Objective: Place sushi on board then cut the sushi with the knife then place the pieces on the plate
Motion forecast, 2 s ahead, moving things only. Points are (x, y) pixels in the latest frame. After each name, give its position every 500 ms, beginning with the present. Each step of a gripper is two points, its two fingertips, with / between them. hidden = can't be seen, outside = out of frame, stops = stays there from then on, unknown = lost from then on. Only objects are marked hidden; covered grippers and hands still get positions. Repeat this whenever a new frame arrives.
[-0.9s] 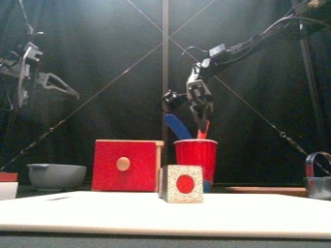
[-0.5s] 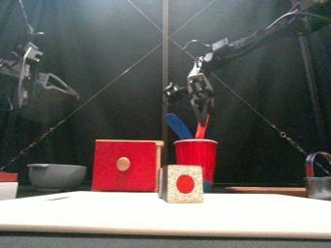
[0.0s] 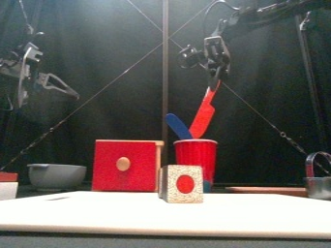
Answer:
red plastic knife: (204, 114) (192, 101) (179, 87) (156, 78) (148, 96)
left gripper: (79, 98)/(78, 96) (83, 84)/(82, 81) (86, 70)/(87, 67) (94, 79)/(93, 69) (99, 95)/(94, 95)
right gripper: (212, 91)/(216, 89) (210, 82)/(214, 80) (209, 74)/(212, 71) (199, 67)/(202, 65) (192, 82)/(196, 80)

